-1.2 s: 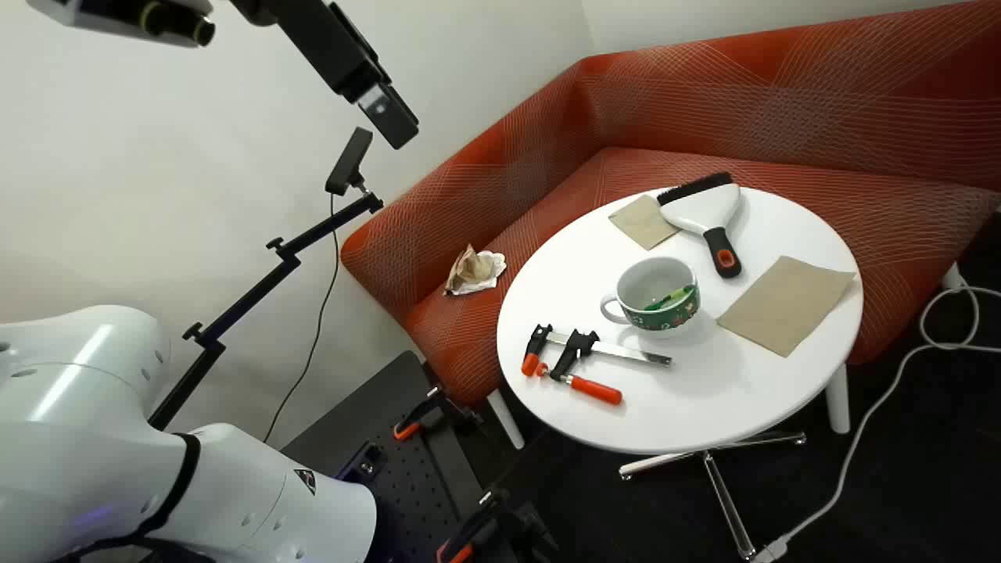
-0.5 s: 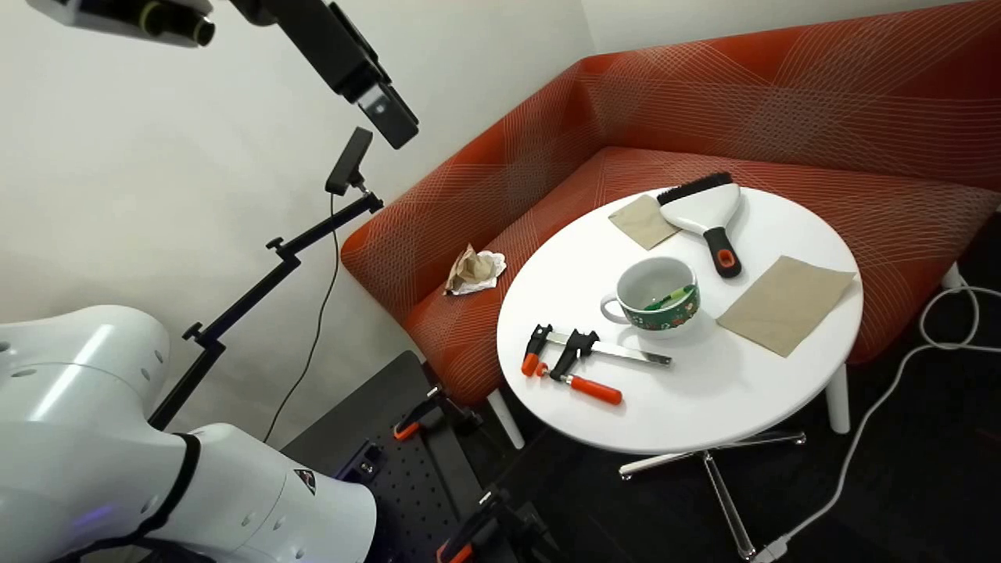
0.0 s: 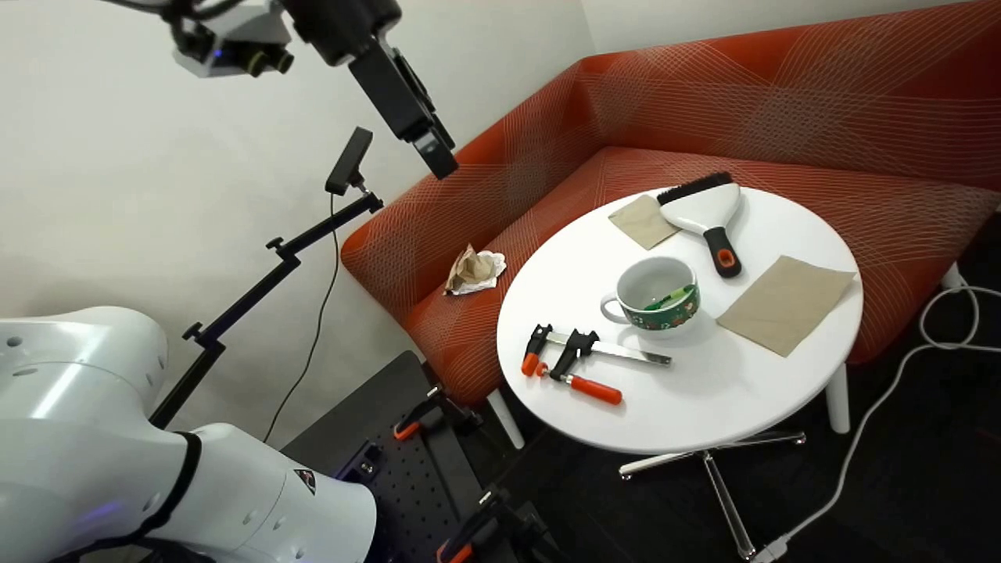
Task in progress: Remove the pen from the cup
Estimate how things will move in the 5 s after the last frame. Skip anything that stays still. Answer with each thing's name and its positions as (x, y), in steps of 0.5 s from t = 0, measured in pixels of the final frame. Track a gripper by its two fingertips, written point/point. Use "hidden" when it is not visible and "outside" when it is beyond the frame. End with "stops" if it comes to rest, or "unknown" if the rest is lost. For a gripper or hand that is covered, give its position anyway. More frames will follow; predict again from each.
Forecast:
green pen: (668, 299) (668, 299) (668, 299) (668, 299) (668, 299) (668, 299) (668, 299) (668, 299) (672, 288) (655, 242) (620, 201)
gripper: (452, 170)/(448, 150) (526, 208)/(529, 174) (561, 246)/(570, 207) (562, 249)/(571, 210) (587, 261)/(595, 220) (626, 283)/(634, 246) (647, 292)/(653, 269) (663, 305)/(669, 283) (674, 295)/(675, 291) (665, 250)/(666, 246) (624, 193)/(624, 189)

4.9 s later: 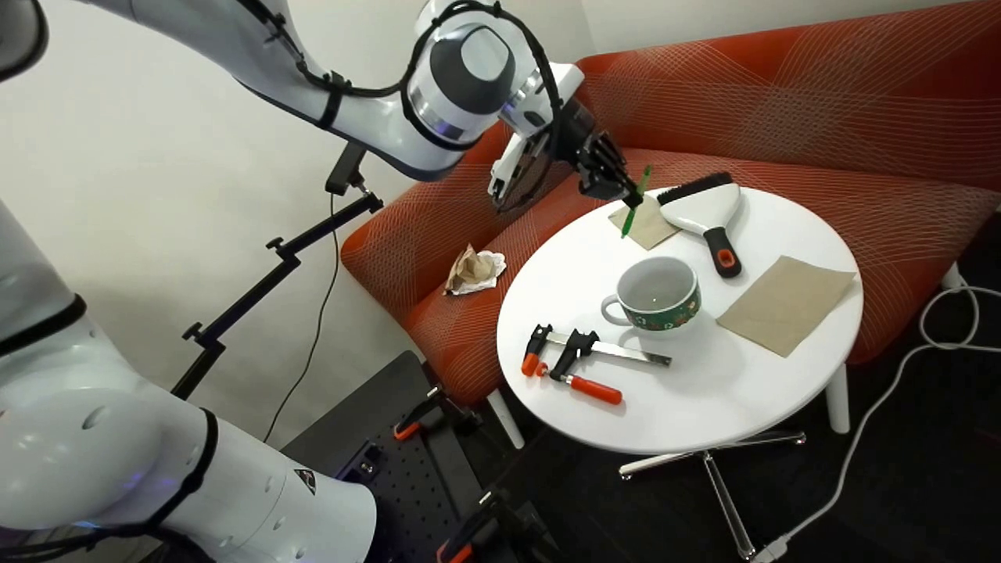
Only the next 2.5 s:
green pen: (635, 202) (582, 202) (558, 228) (565, 235) (565, 246) (579, 263)
gripper: (639, 202)/(639, 198) (583, 203)/(582, 200) (563, 227)/(561, 225) (569, 234)/(567, 232) (567, 244)/(564, 243) (577, 241)/(562, 233)

